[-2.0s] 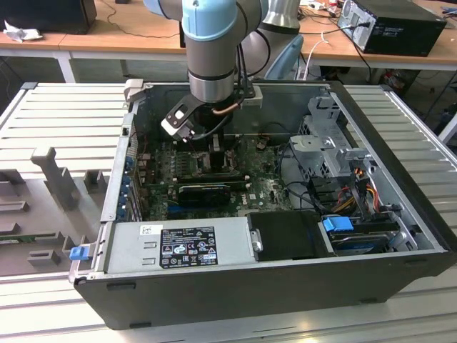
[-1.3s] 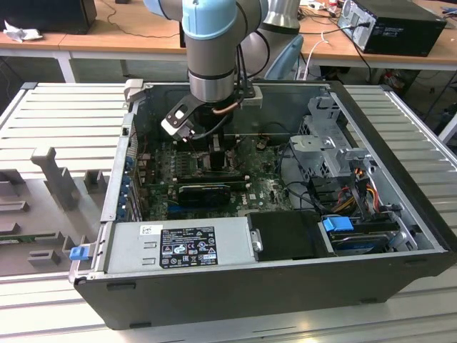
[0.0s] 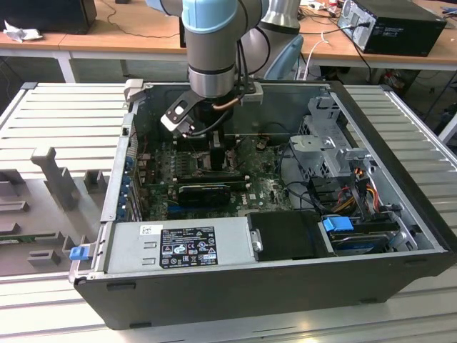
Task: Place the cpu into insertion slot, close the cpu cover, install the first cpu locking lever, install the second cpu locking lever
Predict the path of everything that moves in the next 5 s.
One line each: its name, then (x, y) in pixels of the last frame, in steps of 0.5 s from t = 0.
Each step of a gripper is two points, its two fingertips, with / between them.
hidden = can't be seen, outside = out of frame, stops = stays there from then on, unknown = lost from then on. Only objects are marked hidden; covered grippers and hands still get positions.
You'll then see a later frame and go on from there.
gripper: (216, 171)/(214, 155) (217, 167)/(214, 151) (216, 163)/(215, 154) (216, 159)/(216, 157) (216, 157)/(216, 157) (216, 156)/(216, 156) (216, 155)/(216, 155) (216, 154)/(216, 154) (220, 154)/(220, 154) (221, 152)/(221, 152) (221, 147)/(221, 147)

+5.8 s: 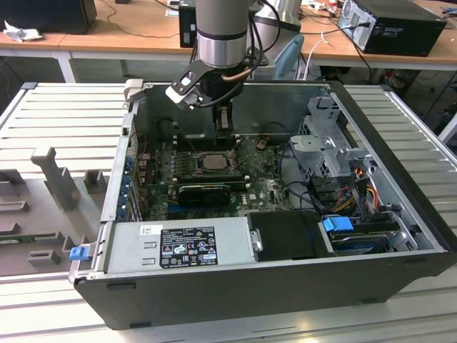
gripper: (221, 147)/(221, 146) (221, 146)/(221, 146) (222, 144)/(222, 144) (223, 144)/(223, 144) (226, 145)/(226, 145) (232, 145)/(232, 145) (237, 145)/(237, 145) (239, 144)/(238, 144) (239, 142)/(239, 142) stops

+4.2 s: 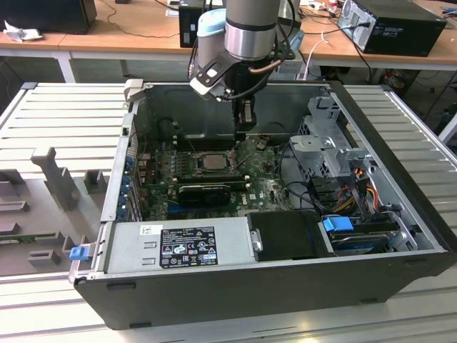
gripper: (239, 142)/(239, 141) (240, 141)/(240, 141) (242, 141)/(242, 141) (246, 141)/(246, 141) (251, 141)/(251, 141) (255, 141)/(255, 141) (260, 143)/(260, 143) (261, 146)/(261, 145) (260, 148)/(260, 148) stops

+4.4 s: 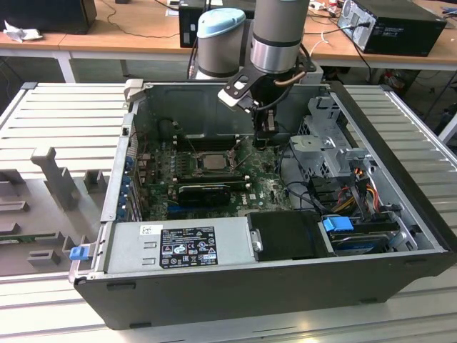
gripper: (258, 148)/(258, 148) (257, 148)/(257, 148) (256, 148)/(256, 148) (255, 148)/(255, 148) (253, 148)/(253, 148) (252, 148)/(252, 148) (251, 148)/(251, 148) (250, 148)/(250, 148) (248, 148)/(248, 148) stops

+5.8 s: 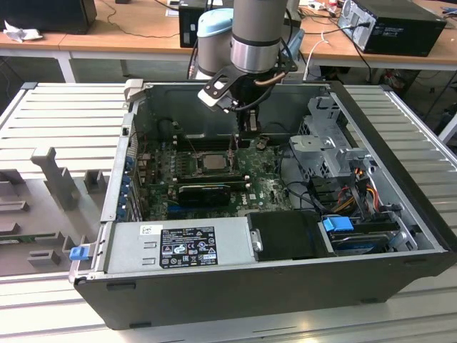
metal CPU socket cover: (231, 151) (230, 151) (216, 161) stops
gripper: (243, 148)/(243, 148) (242, 148)/(242, 148) (240, 148)/(240, 148) (239, 148)/(239, 148) (237, 148)/(237, 148) (235, 149)/(235, 149) (230, 153)/(230, 153) (224, 156)/(224, 156) (217, 156)/(217, 156) (215, 156)/(215, 156) (213, 156)/(213, 156)

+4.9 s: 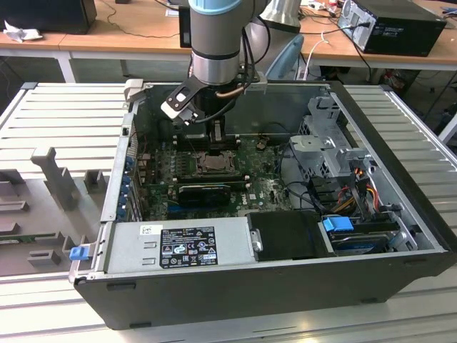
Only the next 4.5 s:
gripper: (214, 156)/(214, 156) (213, 156)/(213, 156) (213, 156)/(213, 156) (213, 156)/(213, 156) (213, 156)/(213, 156) (213, 154)/(213, 153) (213, 150)/(213, 150) (214, 141)/(214, 141) stops

